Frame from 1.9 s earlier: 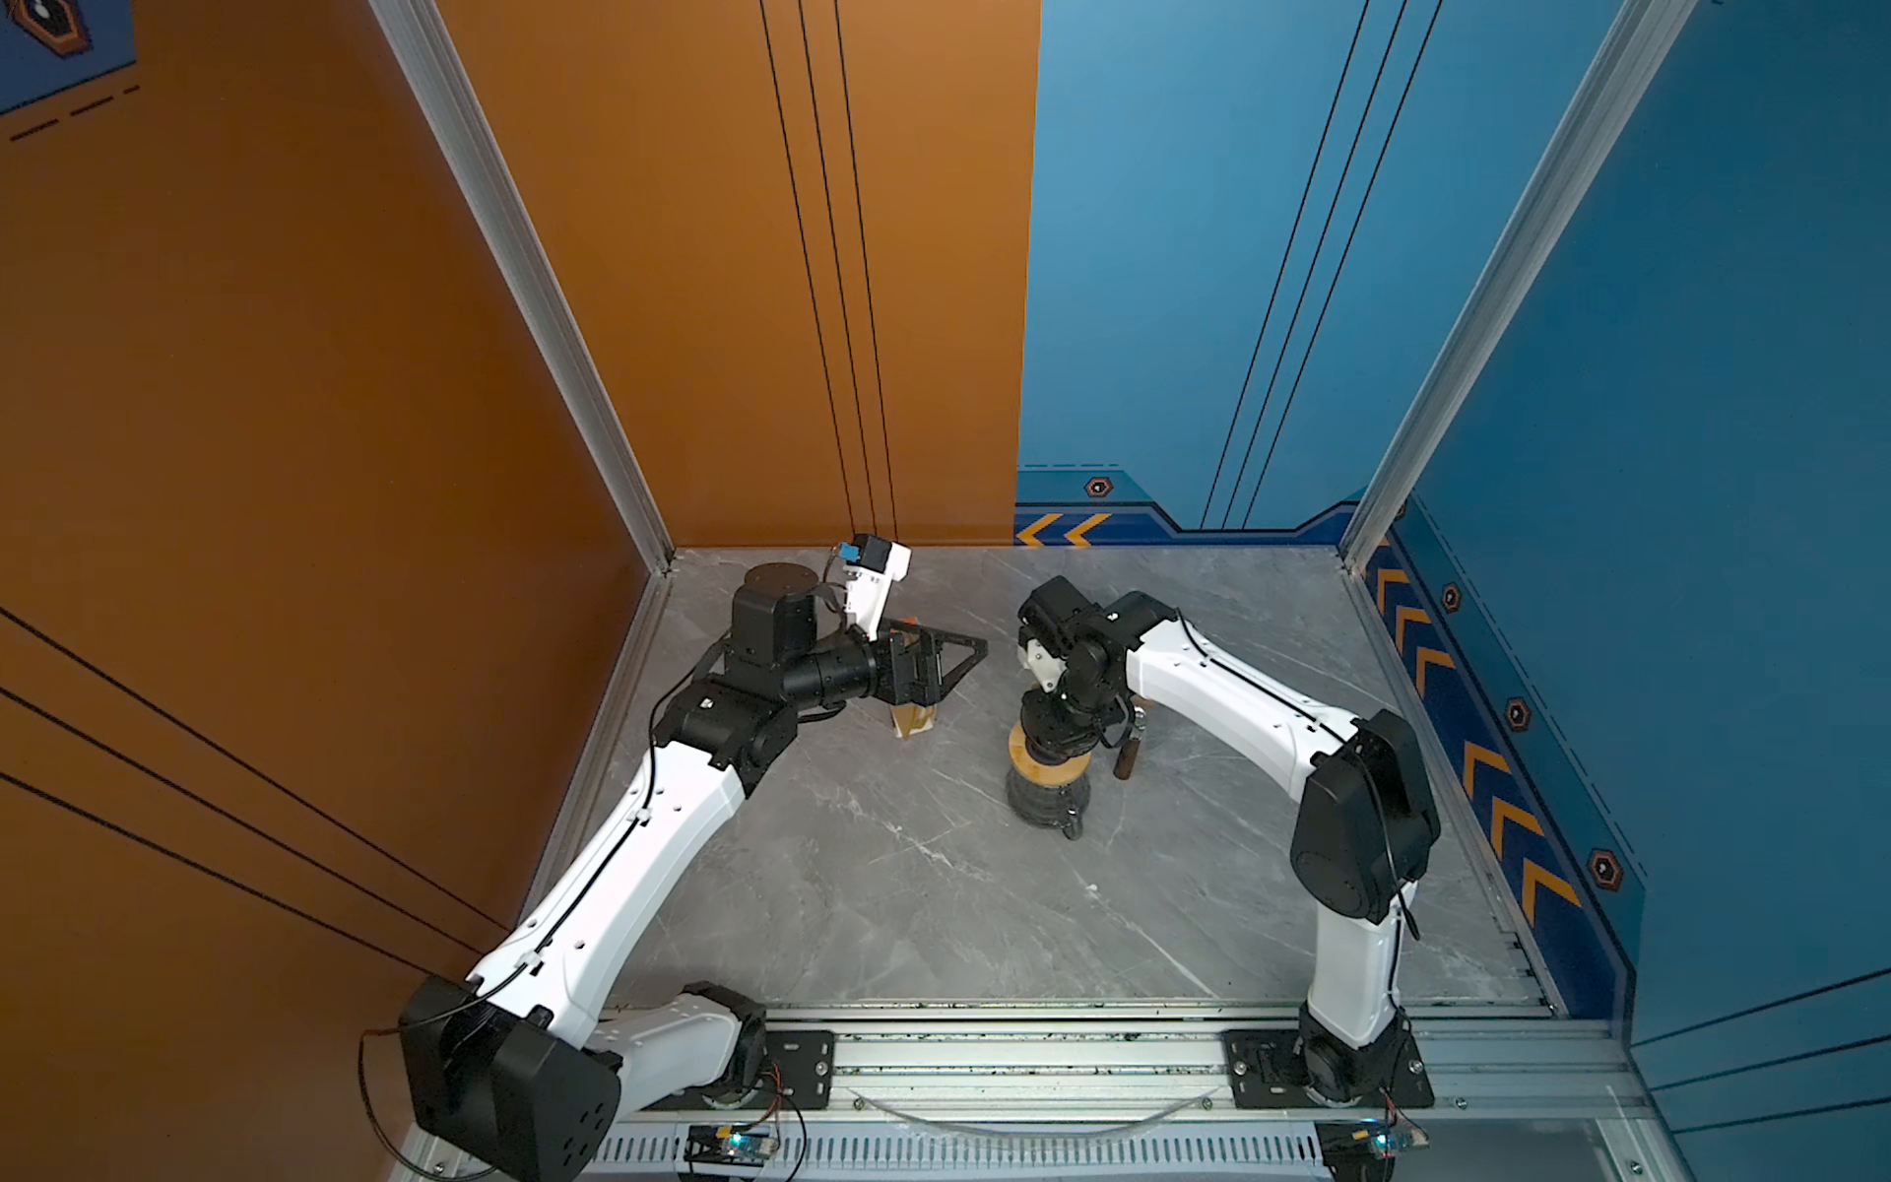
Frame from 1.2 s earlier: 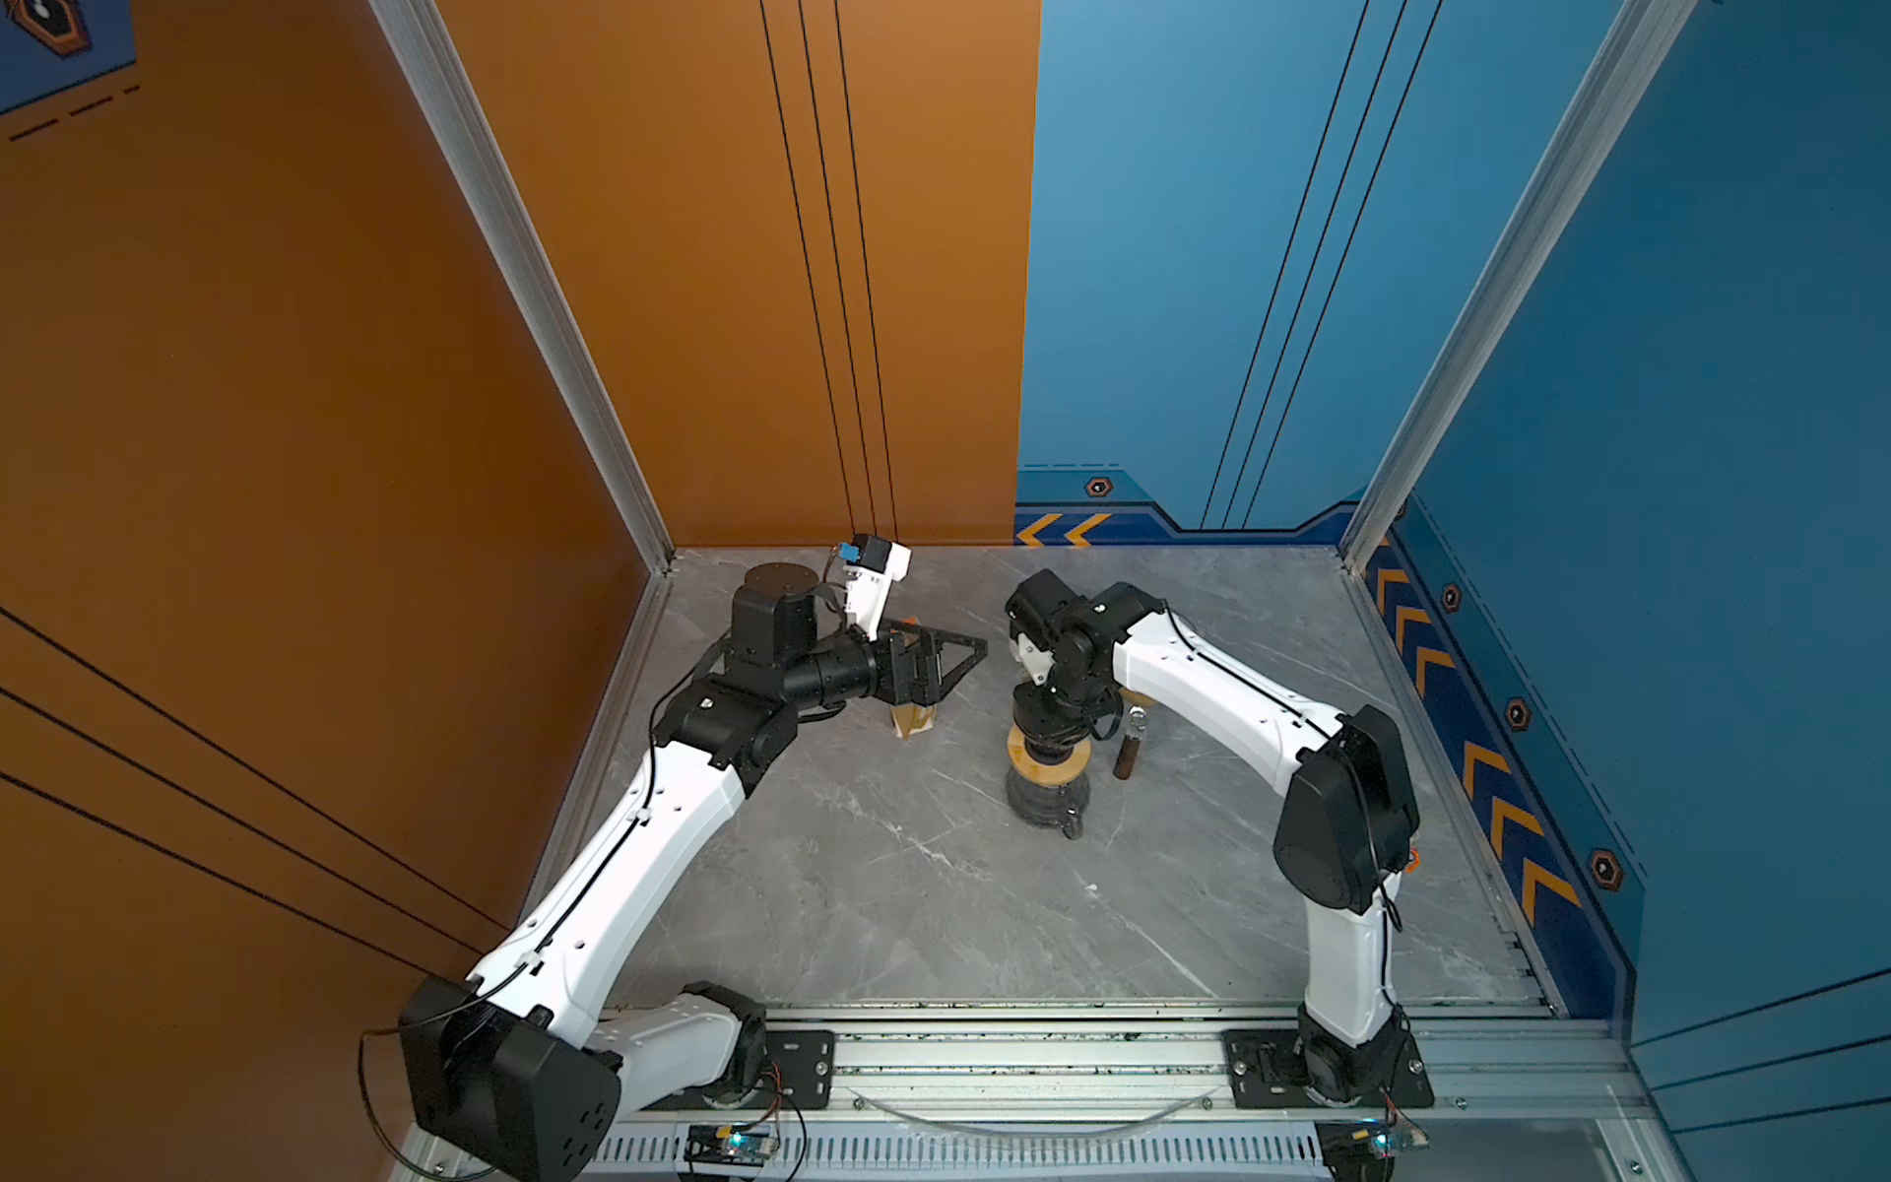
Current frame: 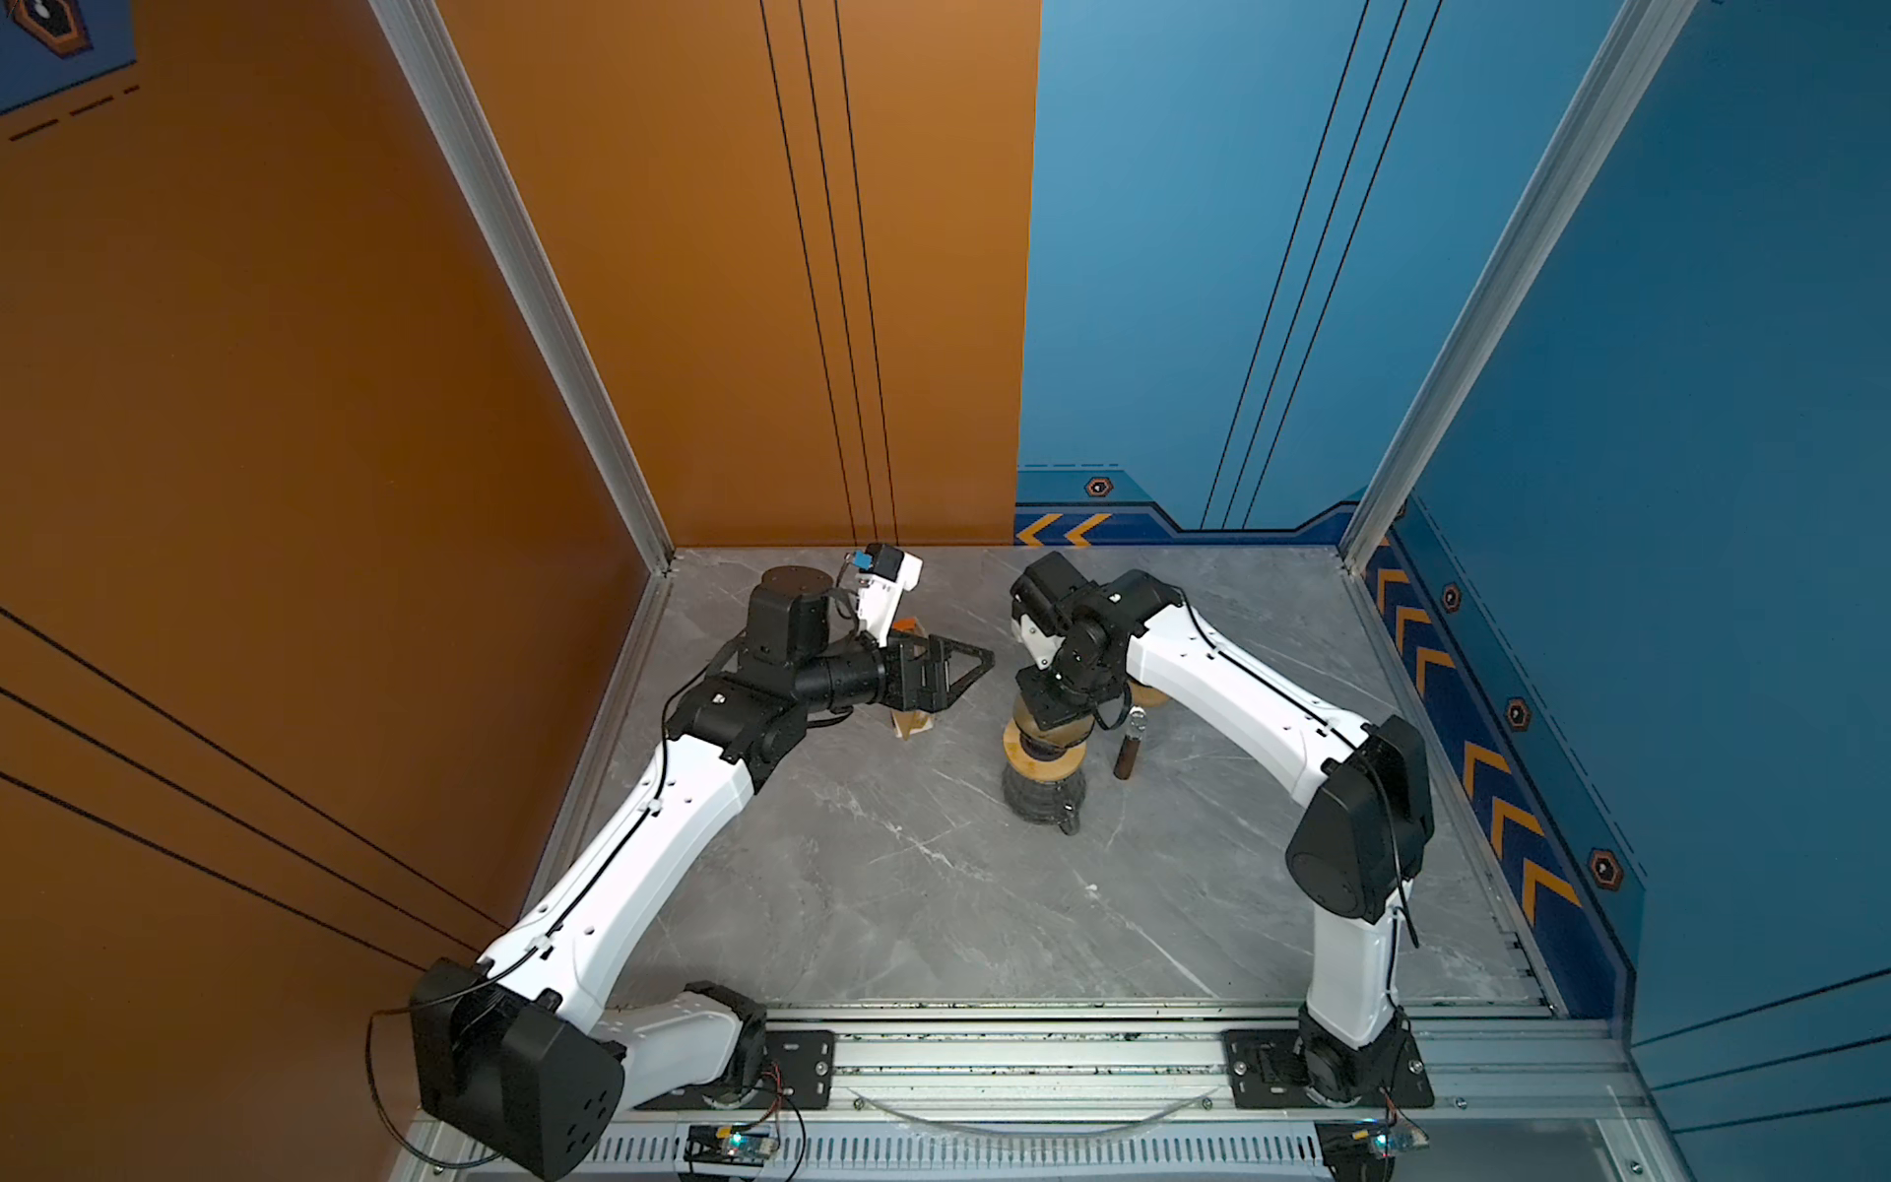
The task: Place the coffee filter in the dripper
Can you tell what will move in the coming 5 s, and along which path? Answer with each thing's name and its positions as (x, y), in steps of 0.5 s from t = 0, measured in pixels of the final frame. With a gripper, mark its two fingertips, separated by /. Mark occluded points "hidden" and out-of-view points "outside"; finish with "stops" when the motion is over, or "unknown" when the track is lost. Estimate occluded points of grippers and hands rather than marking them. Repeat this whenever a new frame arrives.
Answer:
robot's left gripper: (939, 649)/(991, 660) (942, 651)/(993, 662) (941, 652)/(993, 663) (941, 652)/(993, 663) (941, 652)/(993, 663) (941, 652)/(993, 663) (941, 652)/(993, 664) (940, 649)/(993, 664) (917, 635)/(974, 653) (814, 673)/(891, 680) (761, 716)/(841, 708)
robot's right gripper: (1044, 715)/(1050, 713) (1042, 690)/(1044, 689) (1037, 697)/(1039, 696) (1038, 704)/(1040, 703) (1042, 696)/(1044, 695) (1044, 687)/(1046, 686) (1062, 681)/(1064, 680) (1109, 703)/(1125, 697) (1109, 757)/(1184, 730) (1162, 776)/(1242, 756) (1189, 761)/(1272, 754)

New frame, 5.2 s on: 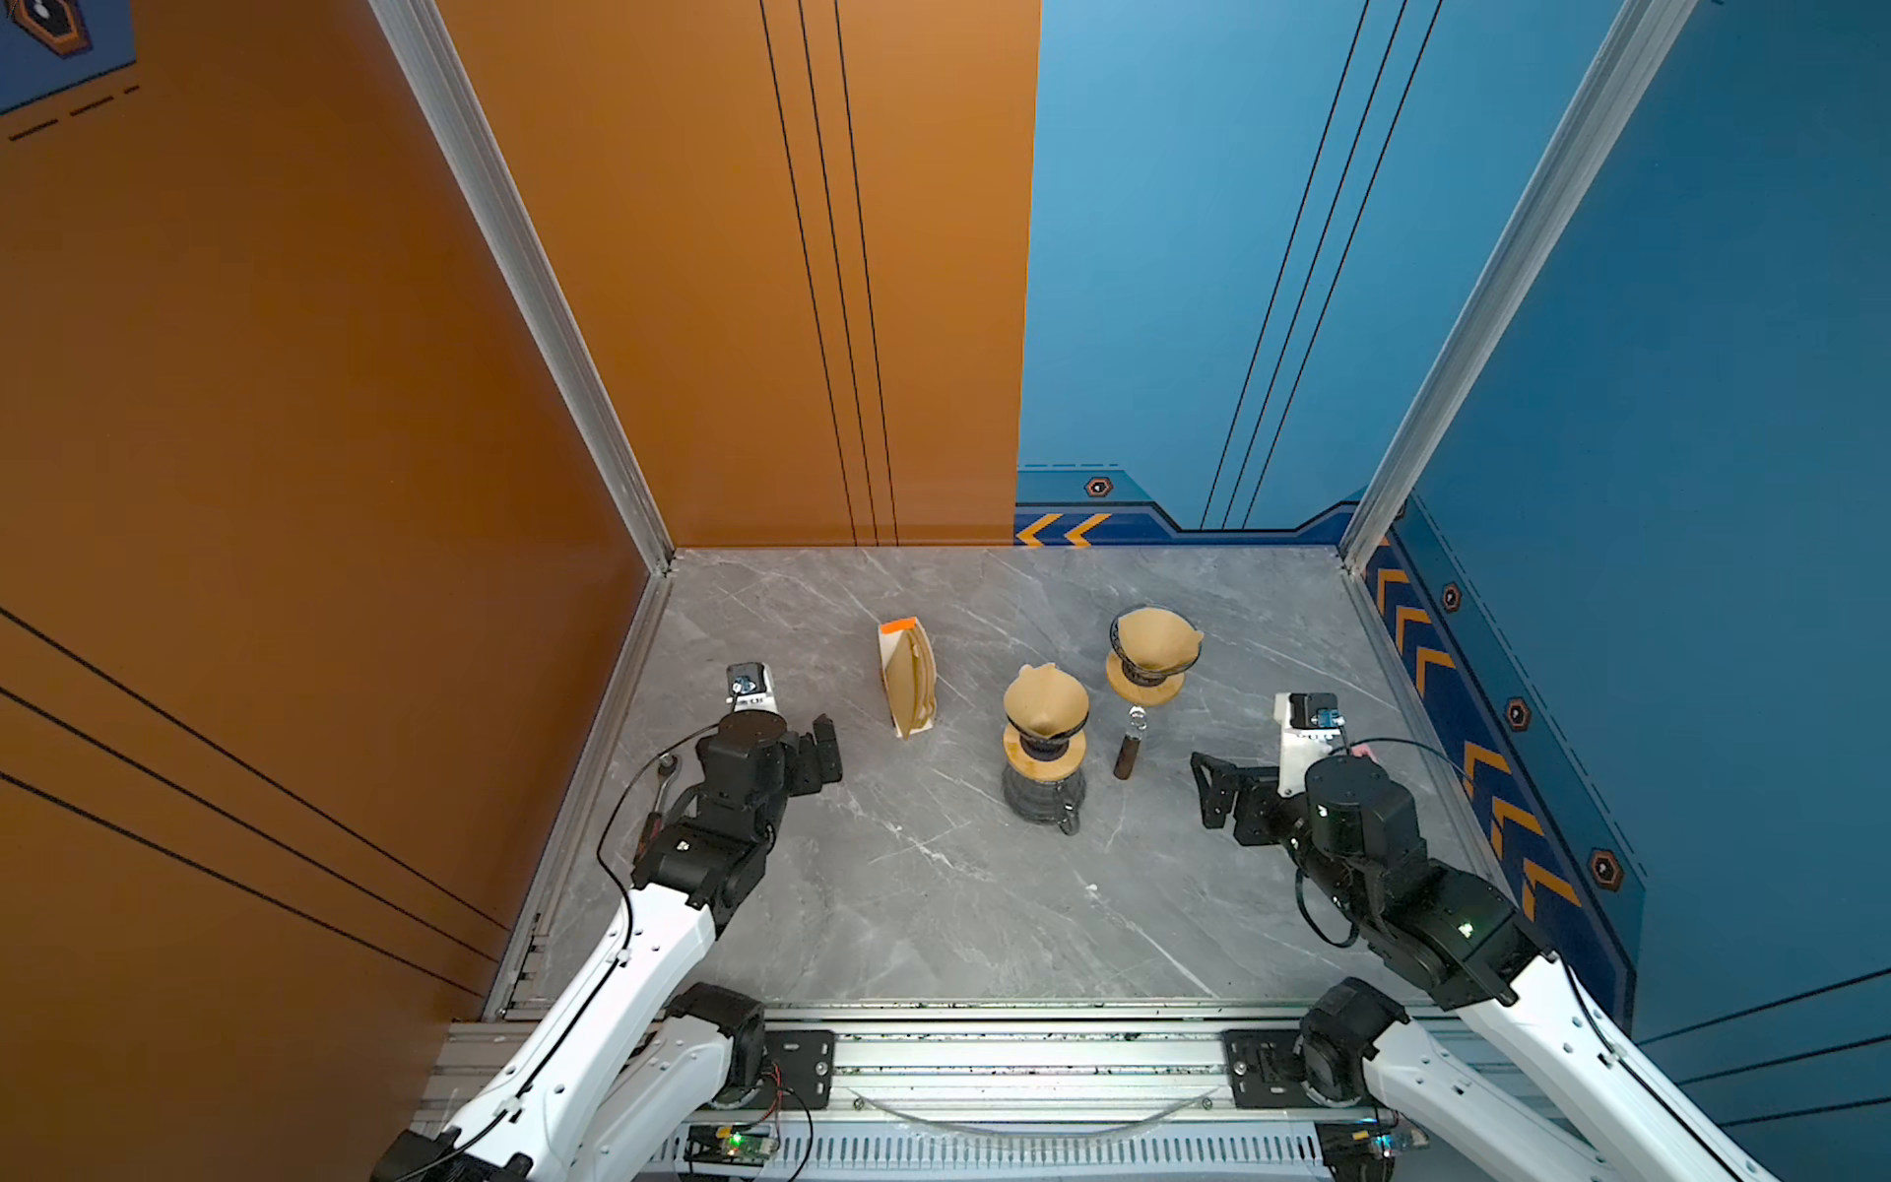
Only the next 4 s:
robot's right gripper: (1197, 758)/(1280, 756) (1207, 757)/(1289, 762) (1213, 756)/(1296, 765) (1231, 721)/(1313, 738) (1237, 711)/(1316, 724) (1232, 716)/(1308, 725) (1231, 698)/(1305, 706) stops

